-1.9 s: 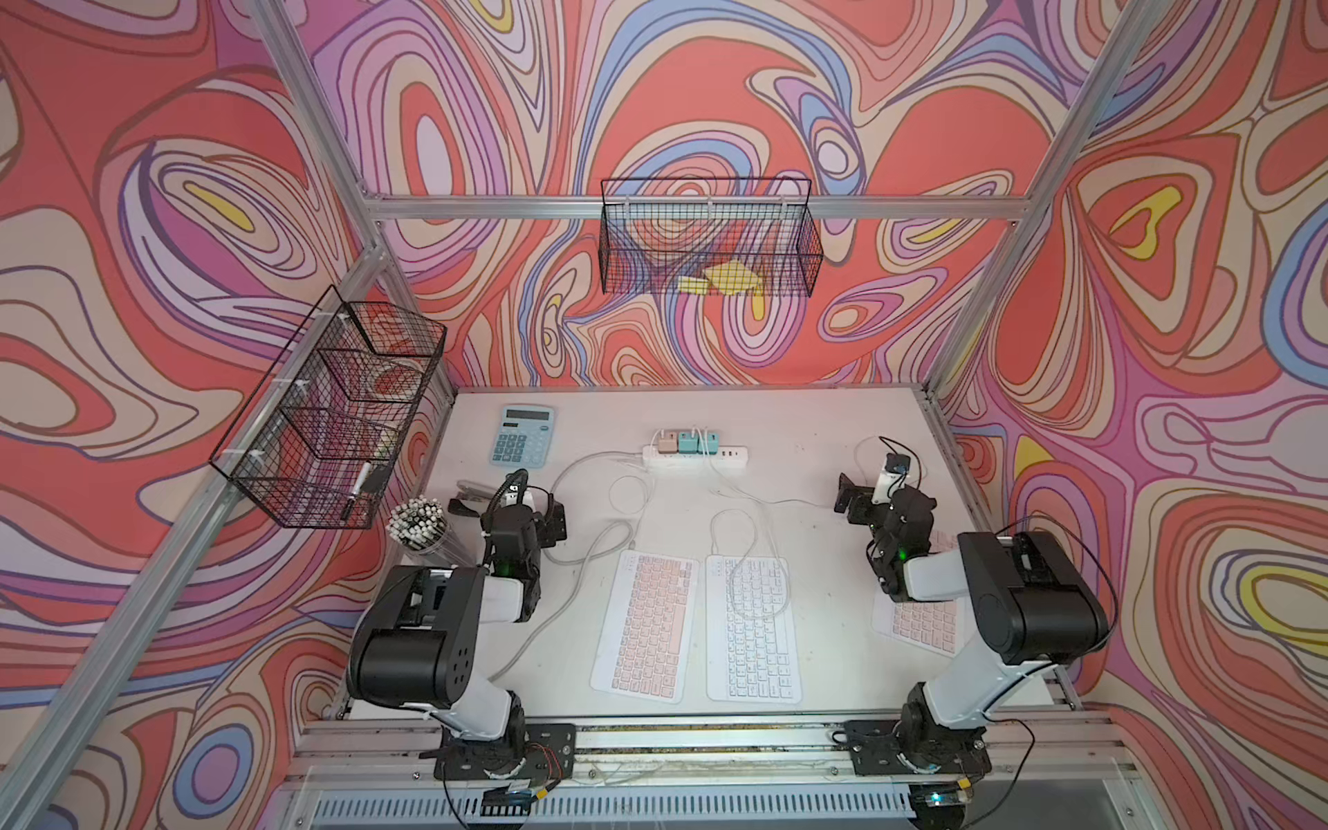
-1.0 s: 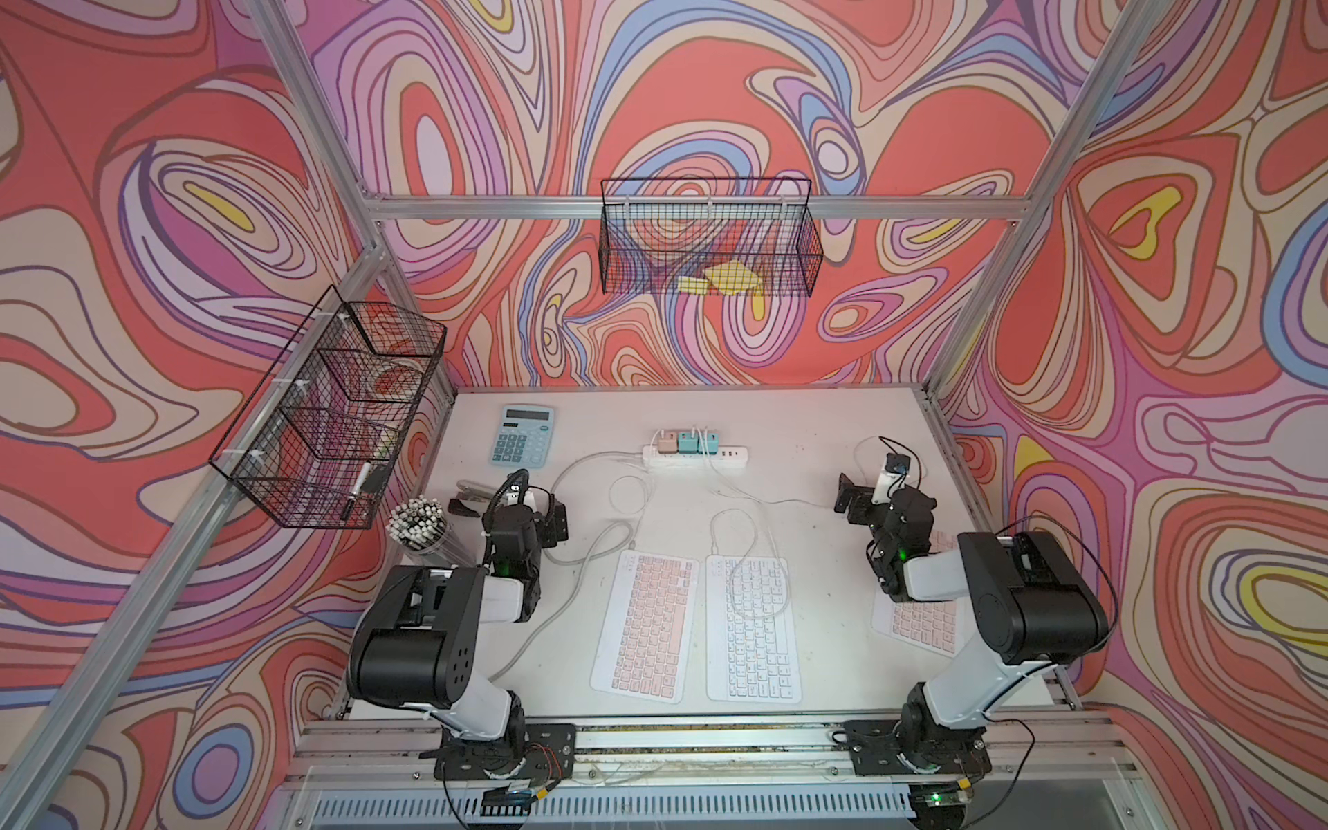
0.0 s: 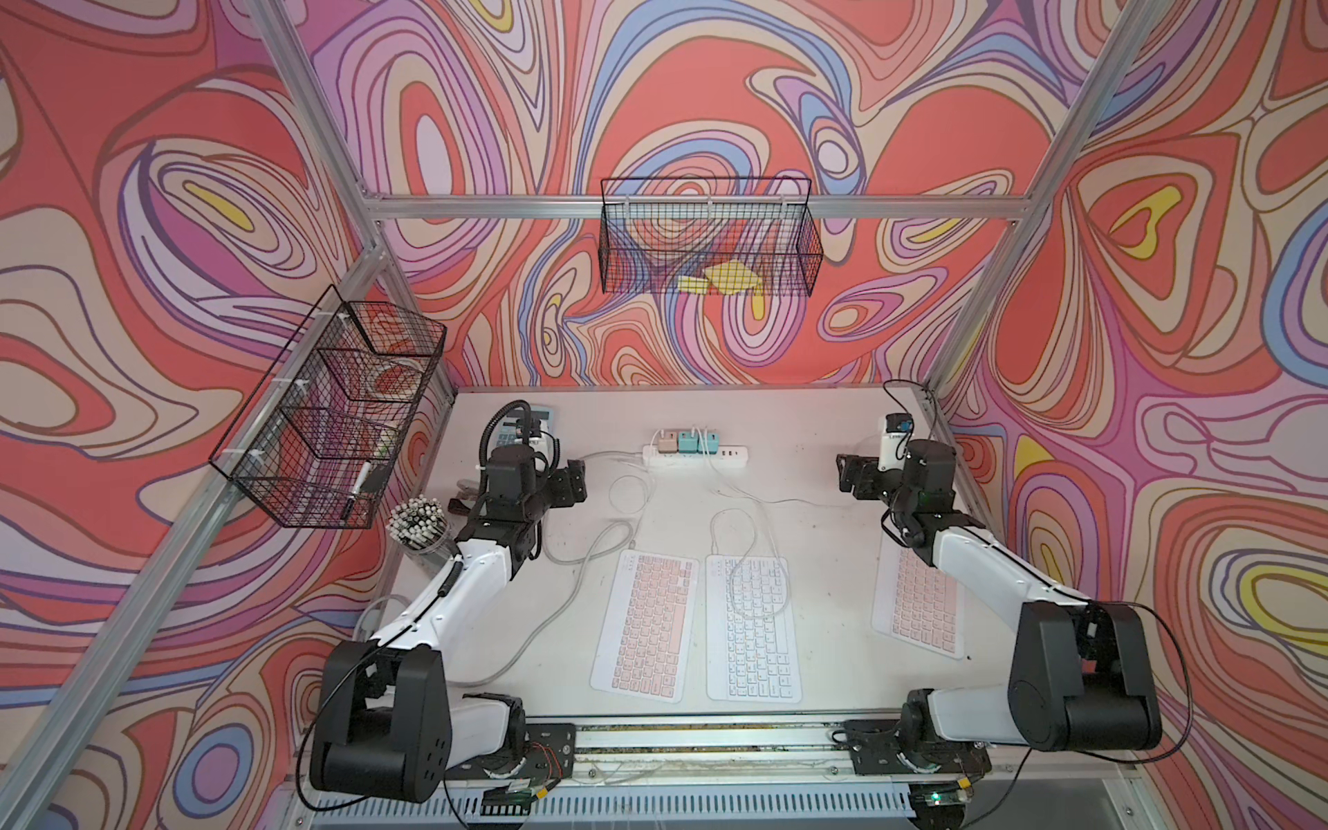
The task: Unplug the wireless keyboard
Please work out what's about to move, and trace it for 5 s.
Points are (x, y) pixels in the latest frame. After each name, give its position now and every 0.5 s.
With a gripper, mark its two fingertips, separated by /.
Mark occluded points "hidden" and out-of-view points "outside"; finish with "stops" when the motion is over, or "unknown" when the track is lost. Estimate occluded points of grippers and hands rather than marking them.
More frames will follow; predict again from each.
robot's left gripper: (541, 467)/(582, 464) (588, 477)/(623, 473) (636, 496)/(666, 492) (681, 476)/(707, 470) (696, 464)/(716, 460) (701, 467)/(716, 466) (705, 471)/(712, 471) (702, 478)/(703, 478) stops
robot's right gripper: (840, 458)/(880, 459) (847, 466)/(885, 473) (830, 482)/(862, 487) (747, 471)/(769, 465) (724, 475)/(744, 469) (724, 477)/(744, 471) (724, 476)/(744, 470) (721, 481)/(739, 473) (711, 475)/(725, 466) (715, 461)/(724, 454) (729, 455)/(740, 445)

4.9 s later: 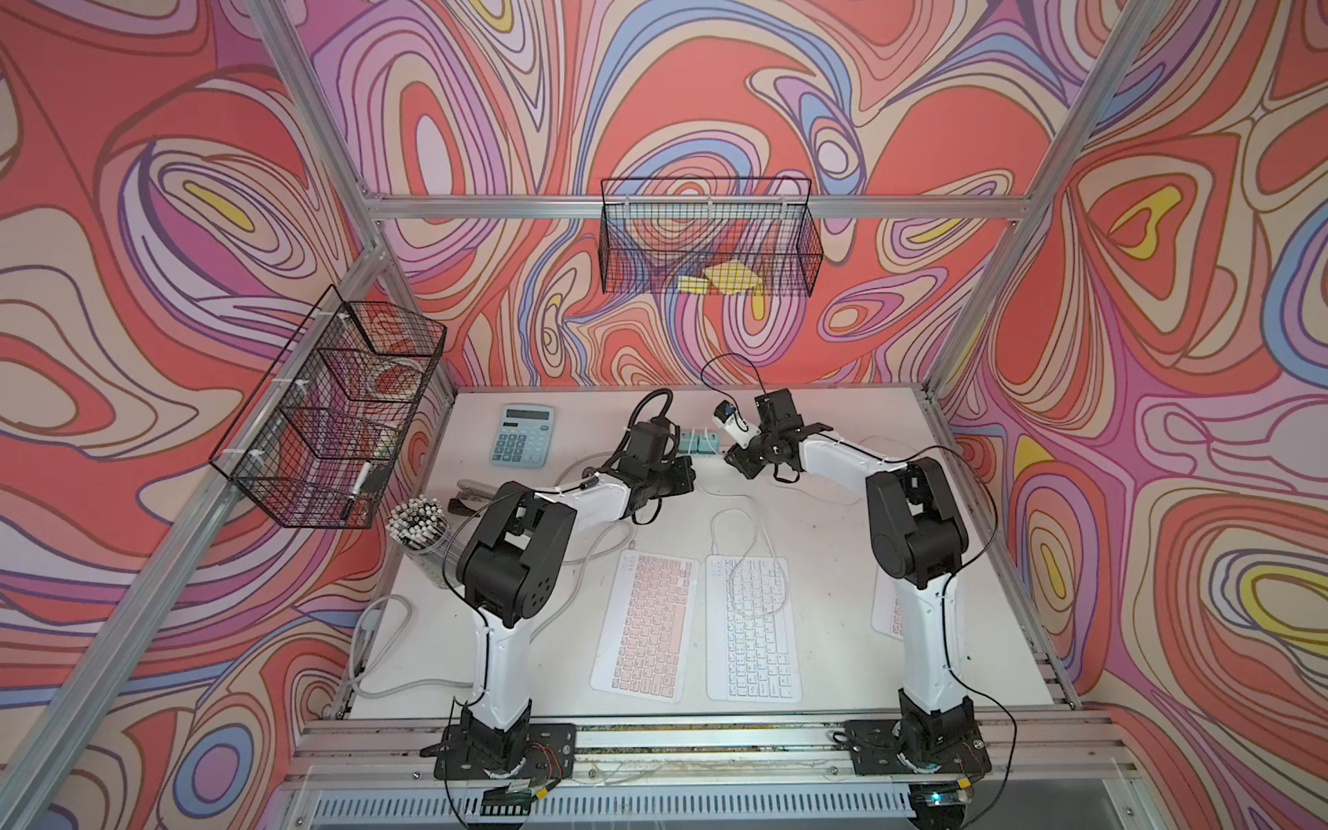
robot's right gripper: (727, 459)/(737, 450) (719, 450)/(730, 436) (707, 451)/(714, 435) (705, 455)/(709, 444) (706, 470)/(710, 460) stops

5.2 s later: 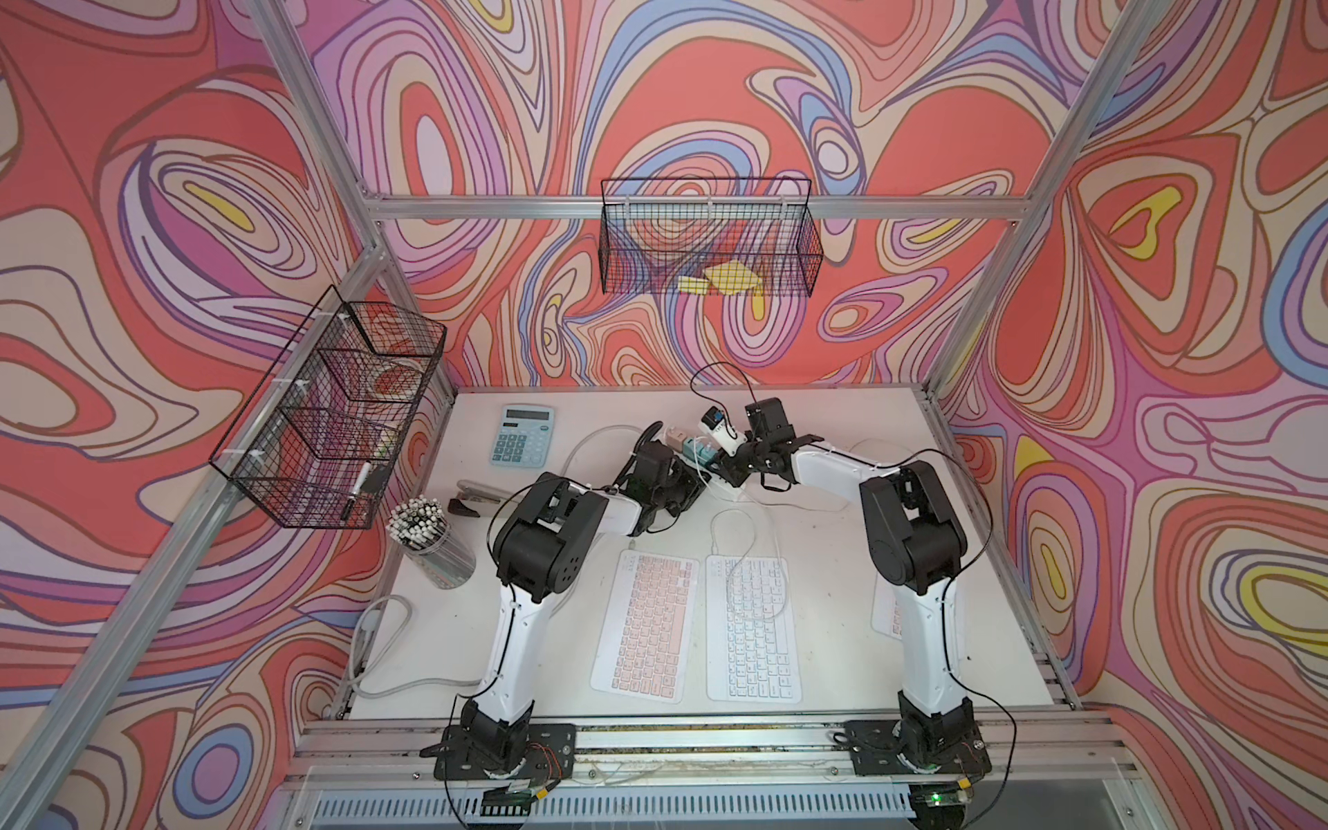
teal USB charger: (710, 454) (710, 452) (708, 455) (711, 456) (717, 455) (724, 454) (731, 453) (753, 445) (778, 442) (776, 452) (774, 459)
thin white charging cable: (813, 498) (813, 498) (813, 498) (813, 498) (815, 497) (817, 496) (819, 494) (827, 488) stops
robot's left gripper: (705, 486)/(709, 479) (705, 486)/(709, 480) (704, 485)/(708, 478) (705, 486)/(710, 480) (707, 487)/(712, 480) (704, 486)/(709, 479) (703, 485)/(707, 477) (697, 482)/(703, 474) (686, 464)/(696, 455) (722, 447)/(731, 442) (752, 459)/(760, 456)
robot's right gripper: (706, 467)/(713, 458) (708, 466)/(716, 459) (705, 466)/(713, 457) (707, 468)/(715, 460) (712, 467)/(720, 459) (707, 468)/(715, 459) (711, 460)/(719, 451) (746, 449)/(755, 443) (783, 448)/(790, 445) (776, 459)/(779, 457) (776, 464)/(777, 461)

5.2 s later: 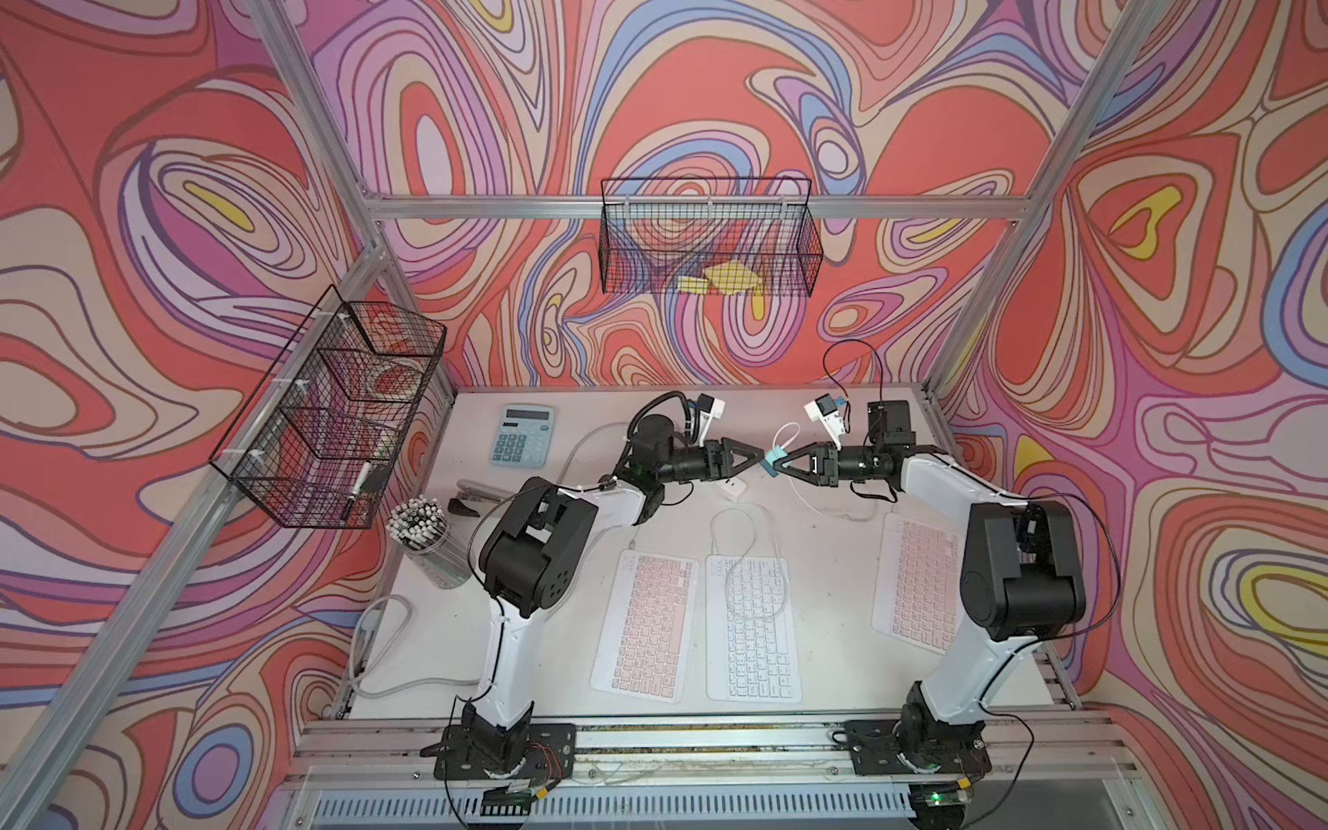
robot's right gripper: (774, 466)/(774, 464) (770, 469)/(769, 467) (770, 468)/(770, 466) (769, 469)/(768, 467) (767, 471)/(766, 469) (766, 472)/(766, 470) (765, 472)/(766, 469) (781, 438)/(790, 438) (780, 453)/(786, 459) (760, 450)/(766, 458) (757, 452)/(759, 455)

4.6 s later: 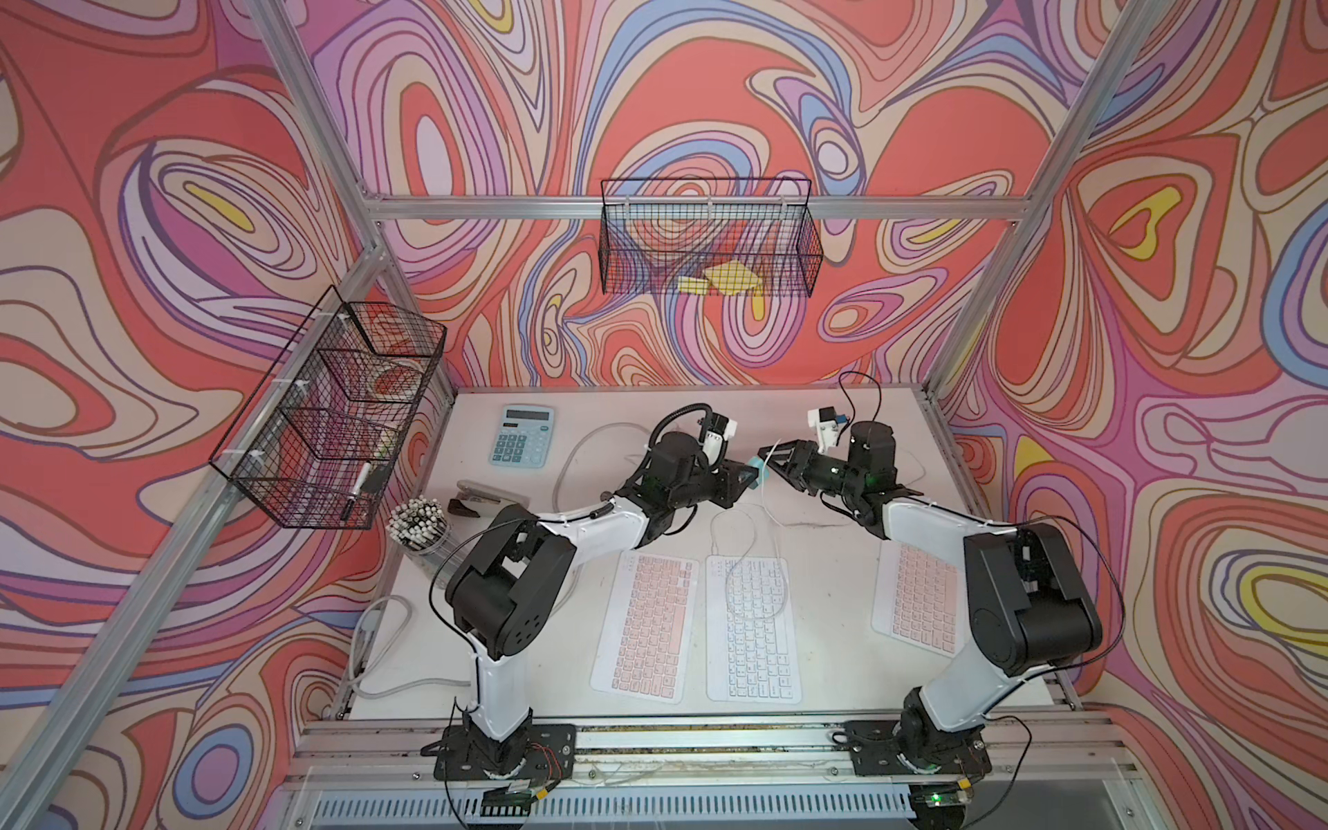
teal USB charger: (755, 471) (752, 473) (749, 478) (757, 466) (773, 459) (785, 464) (781, 470) stops
robot's left gripper: (749, 468)/(758, 472) (748, 471)/(757, 475) (742, 479)/(751, 484) (743, 474)/(753, 479) (768, 454)/(778, 456) (782, 457)/(792, 456) (774, 468)/(784, 466) (764, 470)/(786, 466) (760, 467)/(786, 466) (782, 486)/(805, 490) (794, 512)/(815, 518)
robot's right gripper: (759, 452)/(764, 459) (756, 452)/(757, 454) (757, 457)/(758, 459) (790, 453)/(791, 455) (833, 435)/(836, 436) (834, 465)/(837, 465) (827, 474)/(835, 476) (825, 472)/(843, 475) (845, 460)/(861, 463) (892, 486)/(904, 489) (896, 506)/(907, 510)

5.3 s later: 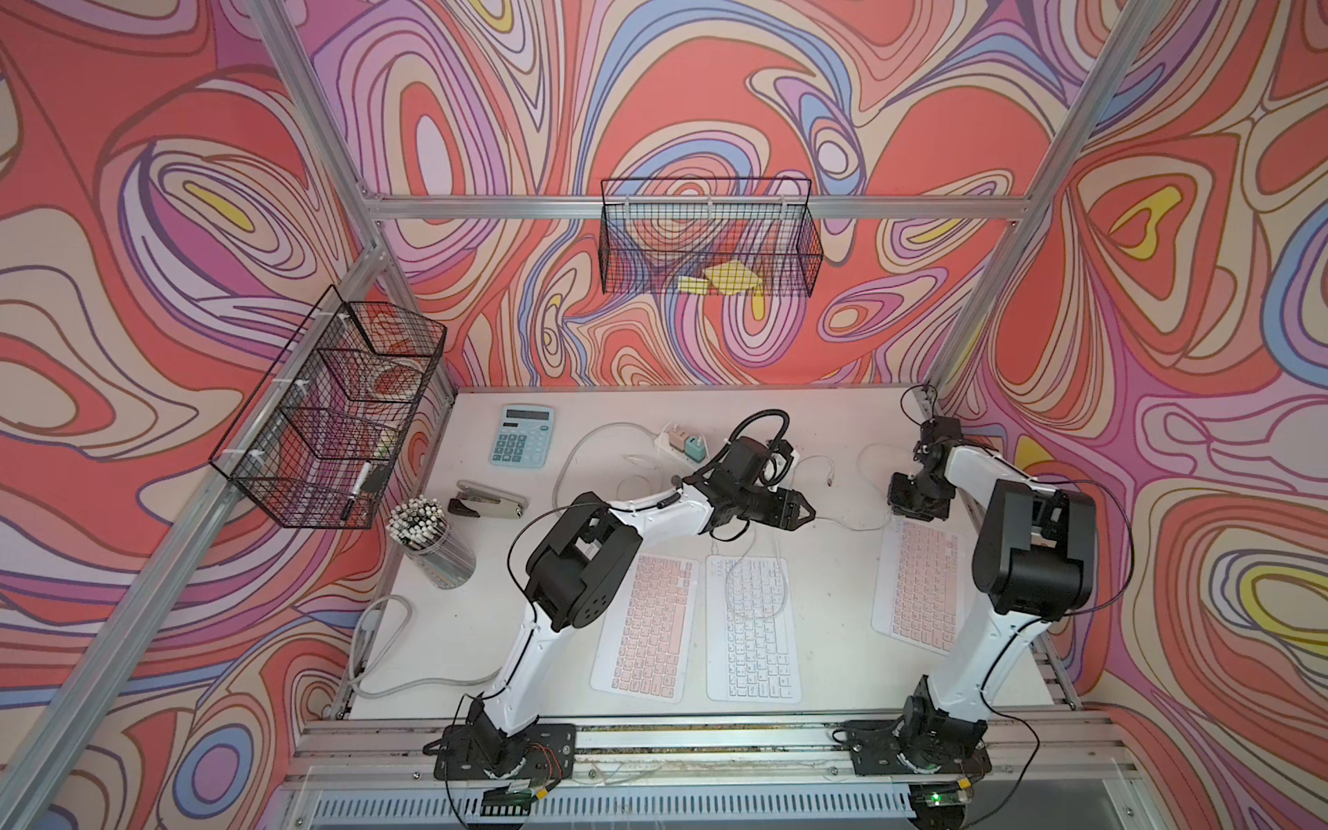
thin white charging cable: (840, 492) (840, 492) (839, 492) (836, 492) (825, 494) (819, 496) (818, 496) (817, 495) (816, 494) stops
robot's left gripper: (795, 511)/(816, 516) (795, 512)/(816, 516) (795, 518)/(814, 524) (808, 530)/(825, 541) (852, 568)/(864, 596) (889, 592)/(895, 622) (888, 600)/(893, 628) (882, 604)/(886, 632) (882, 601)/(887, 628) stops
robot's right gripper: (896, 513)/(906, 516) (892, 511)/(902, 514) (893, 513)/(899, 515) (877, 512)/(881, 513) (861, 520)/(865, 521) (856, 522)/(859, 524) (850, 524)/(854, 525) (850, 524)/(854, 525) (851, 519)/(855, 520) (851, 511)/(855, 512) (844, 498)/(848, 499)

